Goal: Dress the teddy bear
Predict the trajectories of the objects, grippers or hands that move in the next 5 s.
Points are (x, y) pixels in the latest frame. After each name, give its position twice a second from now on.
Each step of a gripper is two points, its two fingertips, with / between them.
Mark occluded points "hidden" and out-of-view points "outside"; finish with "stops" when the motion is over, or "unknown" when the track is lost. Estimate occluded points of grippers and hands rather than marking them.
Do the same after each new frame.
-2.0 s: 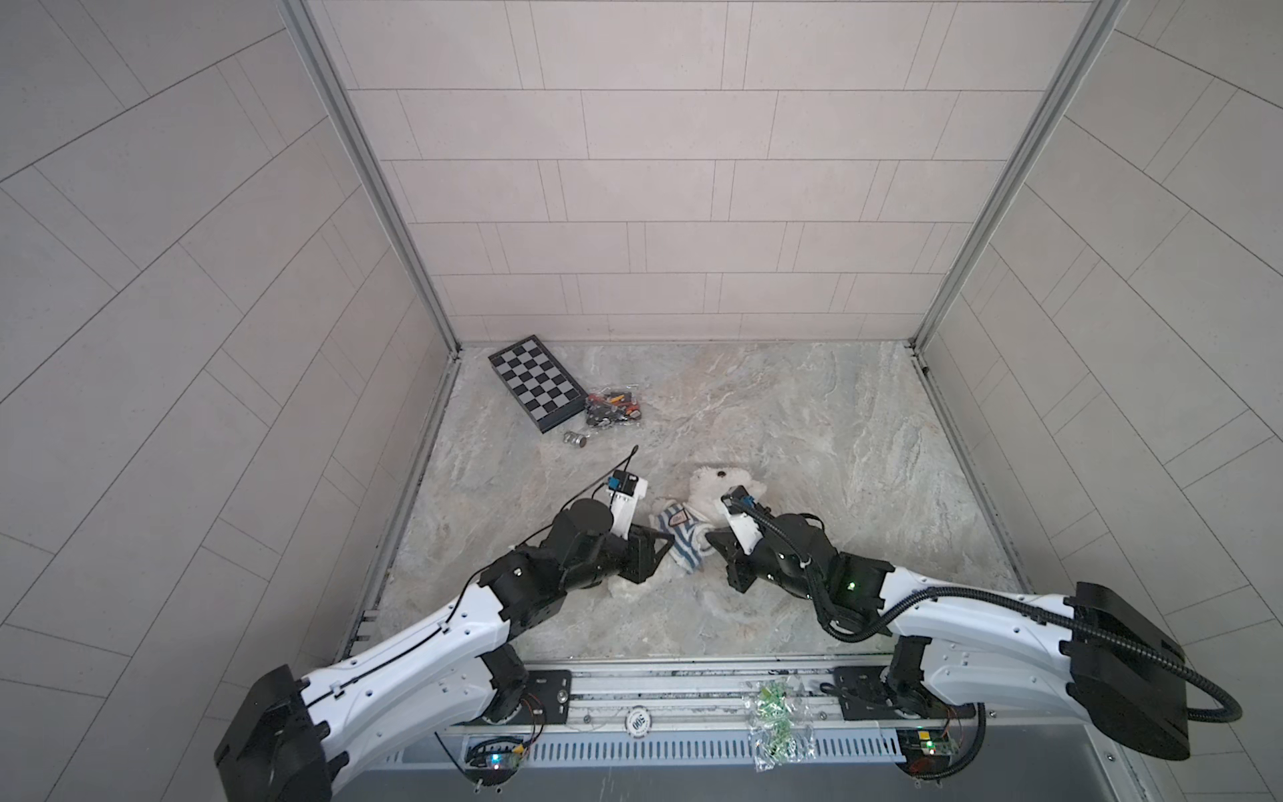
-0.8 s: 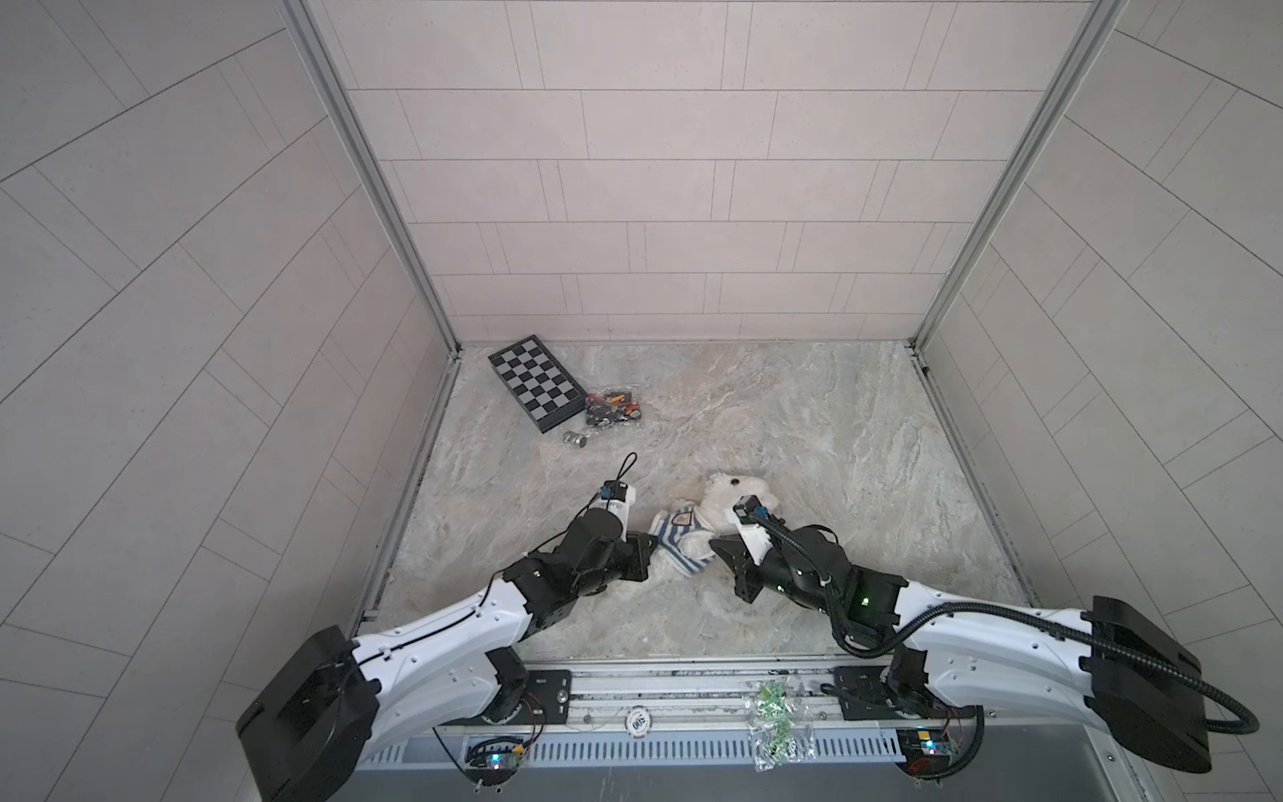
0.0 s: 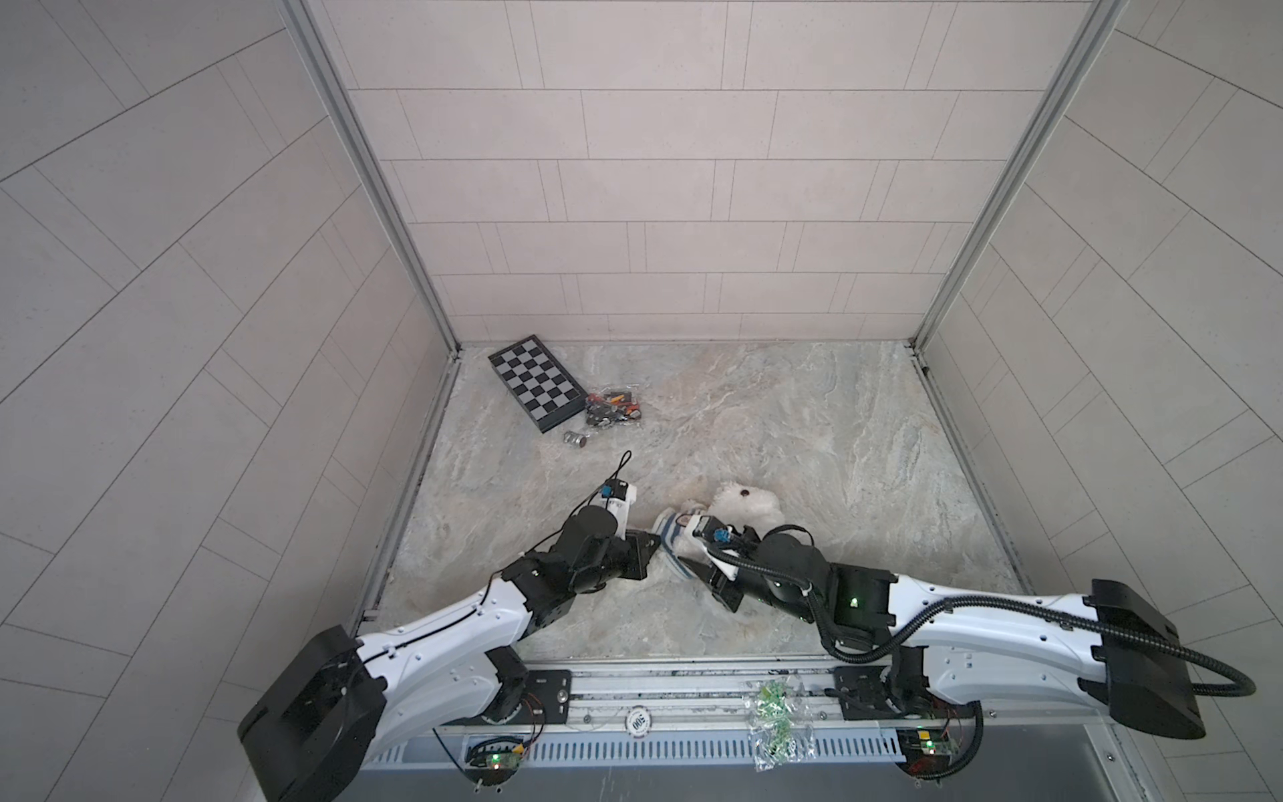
right gripper: (680, 559)/(694, 537) (682, 553)/(691, 537) (699, 546)/(703, 533) (705, 540)/(708, 528) (702, 543)/(716, 527) (684, 569)/(700, 543) (666, 569)/(678, 547) (681, 551)/(688, 541) (687, 543)/(692, 536) (690, 538)/(696, 531) (701, 532)/(707, 527)

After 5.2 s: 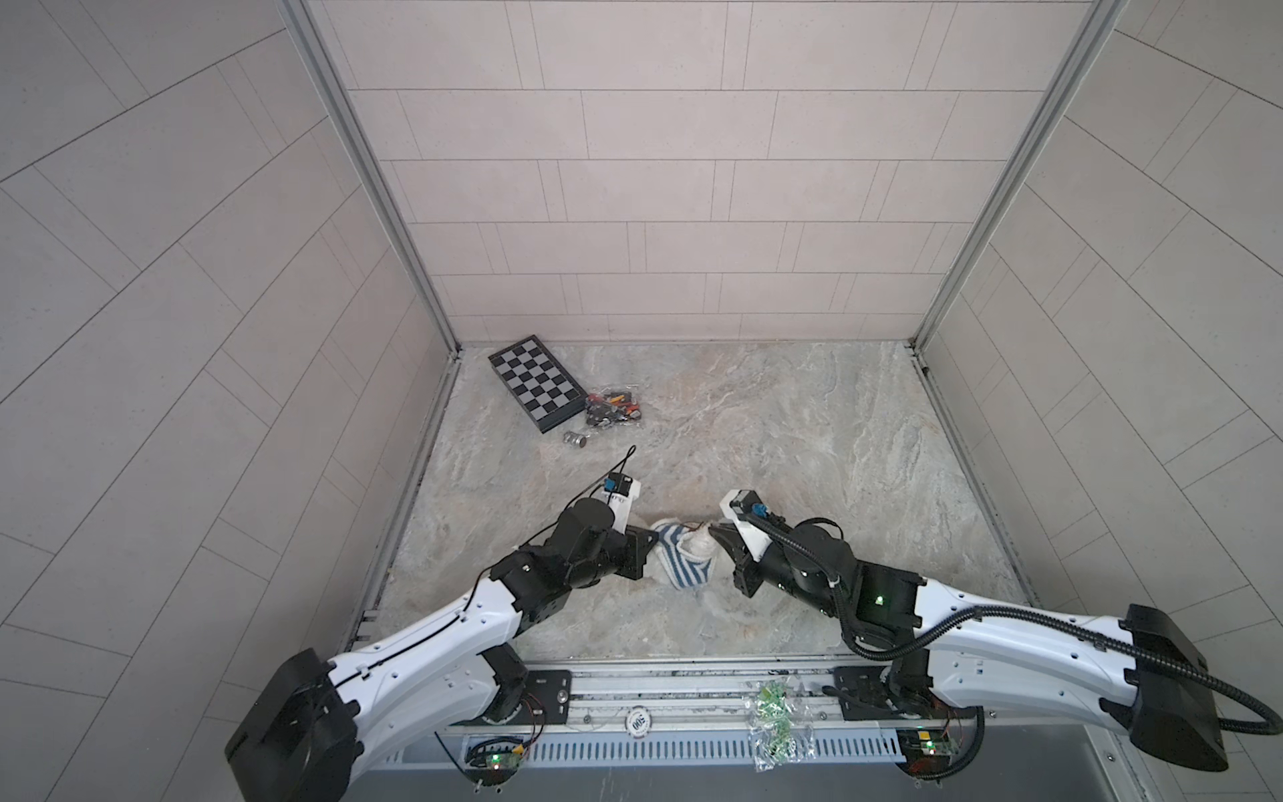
left gripper: (662, 535)/(660, 531) (667, 549)/(661, 541) (671, 556)/(662, 547) (667, 544)/(661, 540) (669, 547)/(662, 542) (689, 540)/(680, 532) (684, 515)/(680, 509) (686, 515)/(682, 509) (683, 518)/(679, 509) (679, 522)/(675, 510) (677, 529)/(673, 521)
right gripper: (708, 529)/(714, 525) (700, 524)/(706, 519) (694, 519)/(700, 513) (698, 515)/(704, 509) (726, 500)/(732, 496) (728, 492)/(736, 487) (730, 500)/(751, 487) (736, 543)/(758, 521) (739, 553)/(757, 533) stops

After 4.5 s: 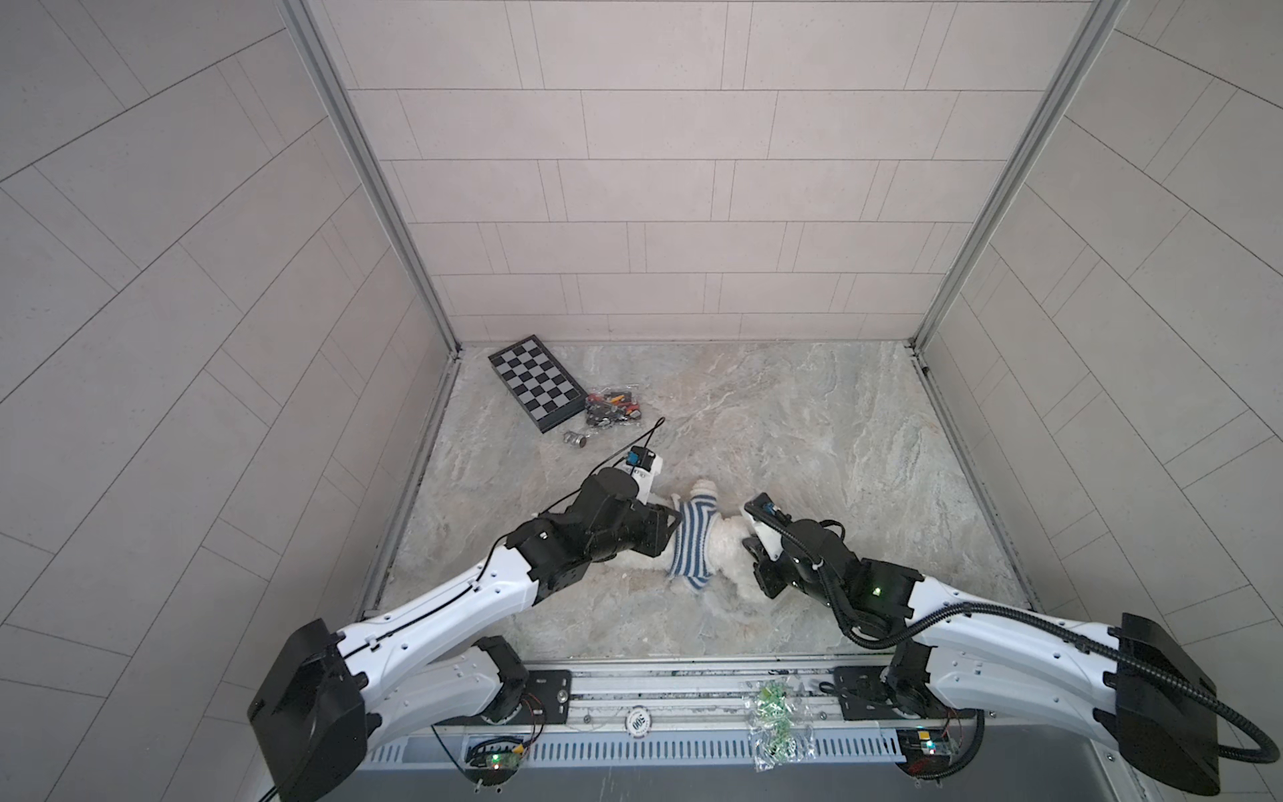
left gripper: (680, 521)/(676, 509) (677, 528)/(673, 520) (664, 527)/(660, 522) (658, 526)/(654, 522) (662, 531)/(655, 525) (669, 539)/(656, 528) (678, 543)/(661, 529) (685, 541)/(667, 527) (695, 539)/(681, 526) stops

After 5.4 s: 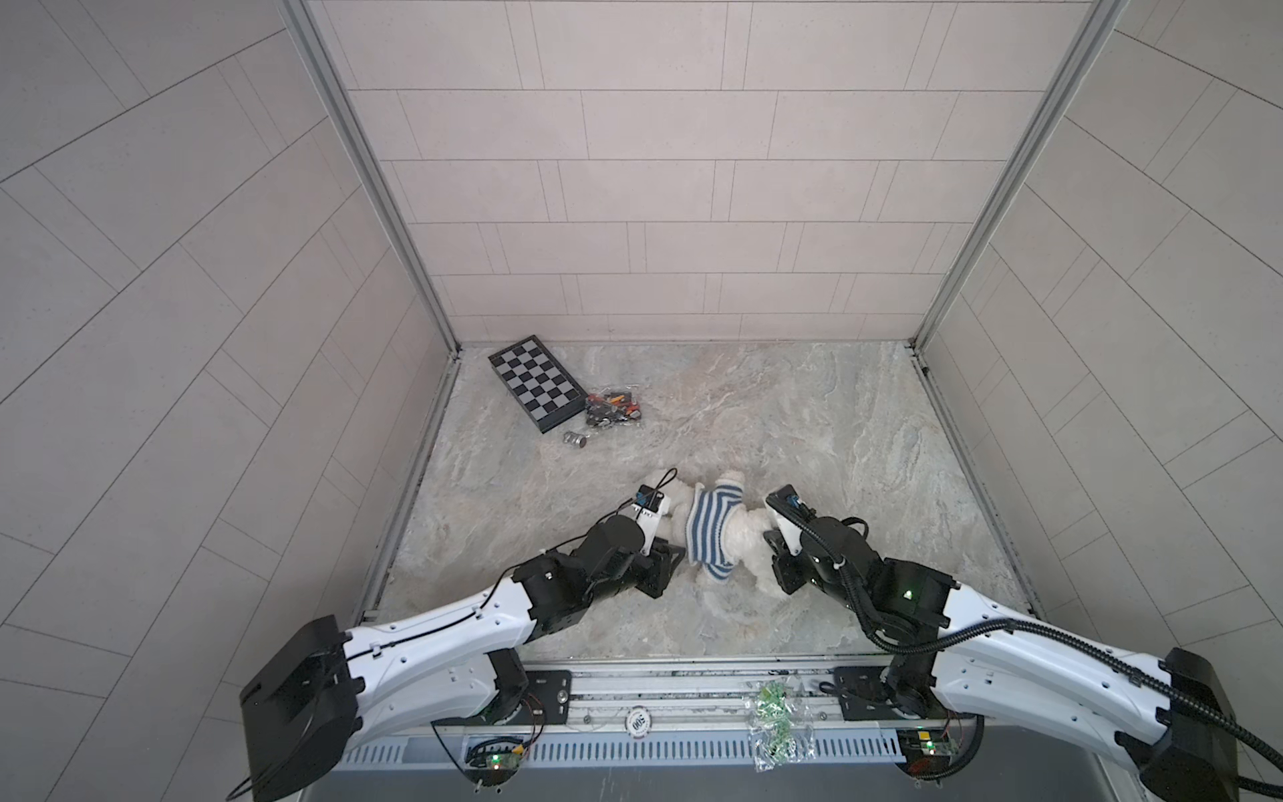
right gripper: (762, 533)/(772, 525) (760, 533)/(770, 525) (760, 533)/(770, 525) (760, 531)/(770, 523) (748, 542)/(765, 527) (746, 564)/(761, 543) (759, 567)/(764, 547) (762, 542)/(770, 533) stops

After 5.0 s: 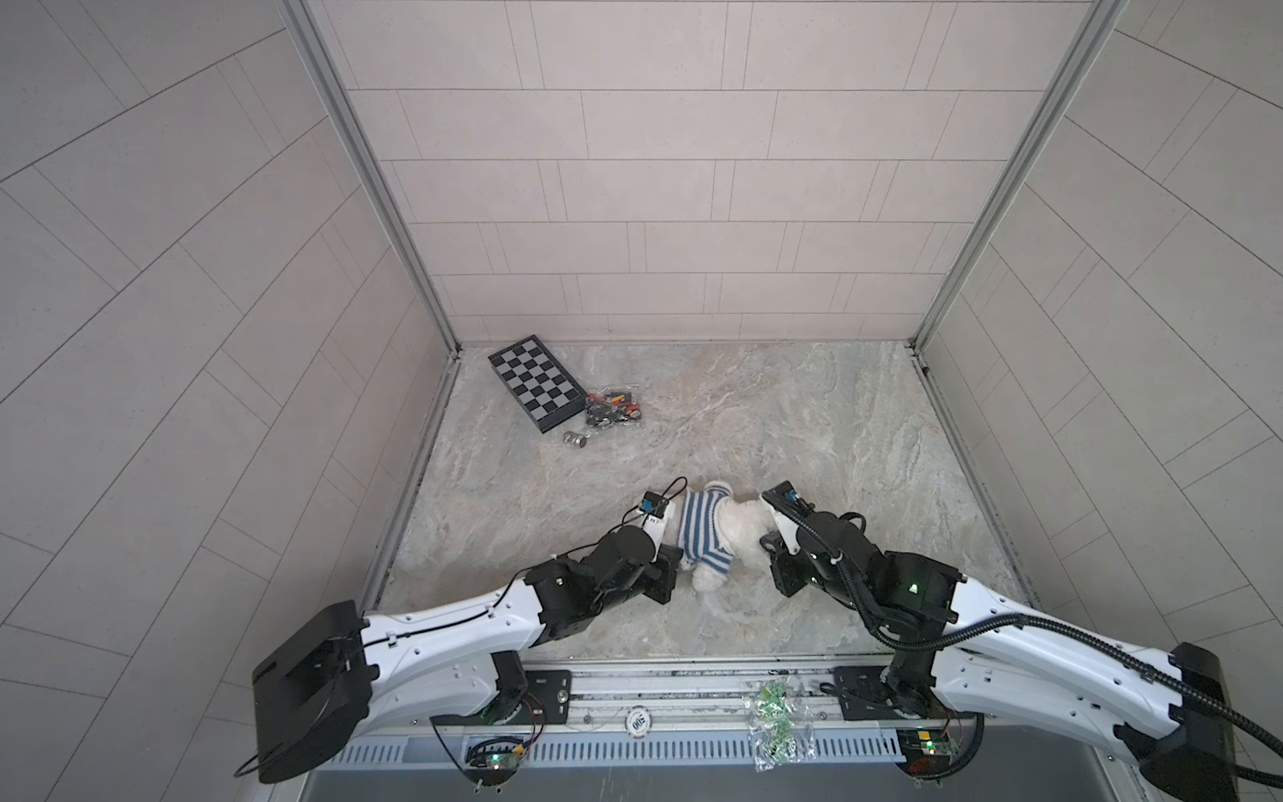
left gripper: (684, 551)/(678, 547) (676, 544)/(670, 540) (678, 541)/(671, 536) (692, 548)/(677, 538) (695, 553)/(683, 544) (686, 539)/(679, 534) (682, 543)/(671, 534) (703, 579)/(681, 559) (718, 575)/(698, 559) (714, 561)/(704, 553) (720, 545)/(714, 539)

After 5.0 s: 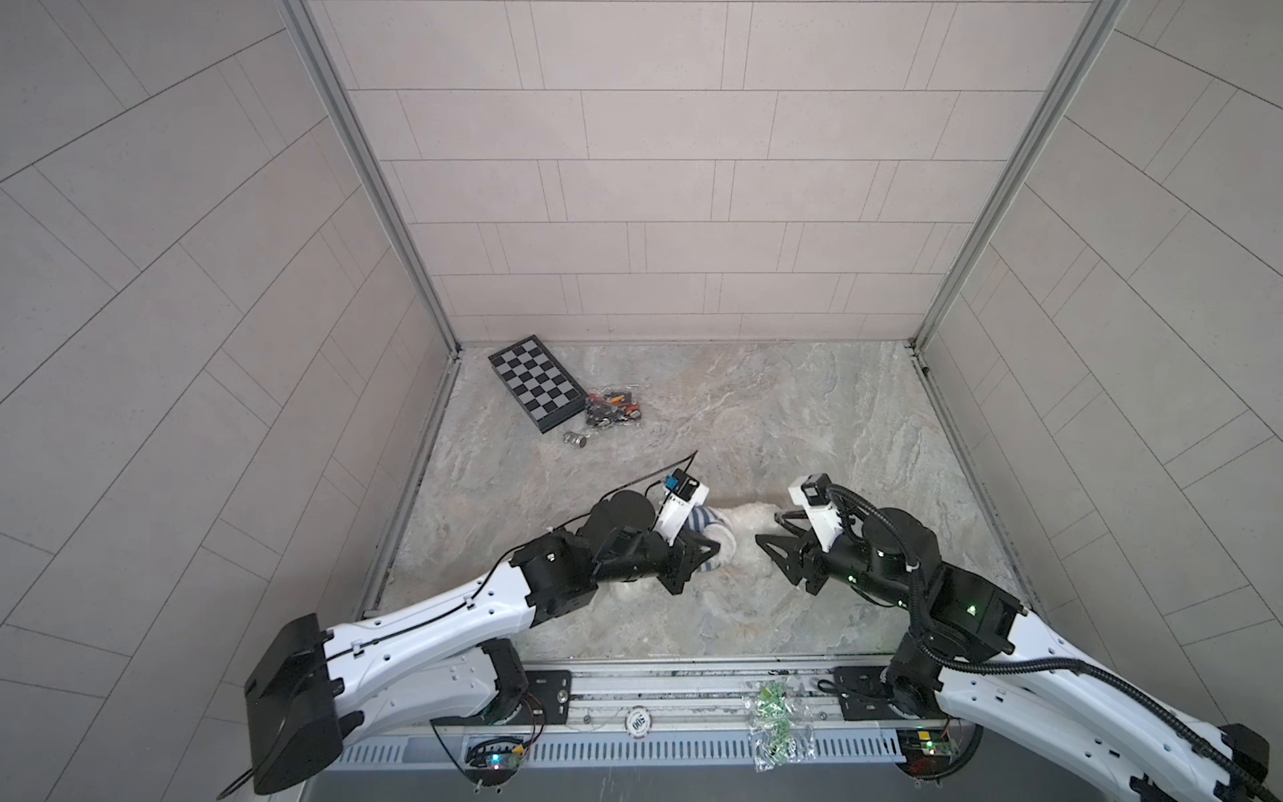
blue and white striped sweater: (704, 535) (709, 557) (710, 561) (713, 557) (720, 546) (721, 543) stops
left gripper: (720, 545)/(714, 539) (728, 560)/(722, 554) (731, 563)/(725, 557) (722, 546)/(718, 540) (712, 543)/(701, 531) (709, 539)/(703, 530) stops
right gripper: (756, 537)/(774, 515) (732, 571)/(752, 549) (728, 574)/(740, 554) (731, 559)/(738, 547) (737, 544)/(744, 536) (736, 542)/(745, 534) (739, 545)/(749, 535) (737, 542)/(747, 532) (736, 537)/(745, 528) stops

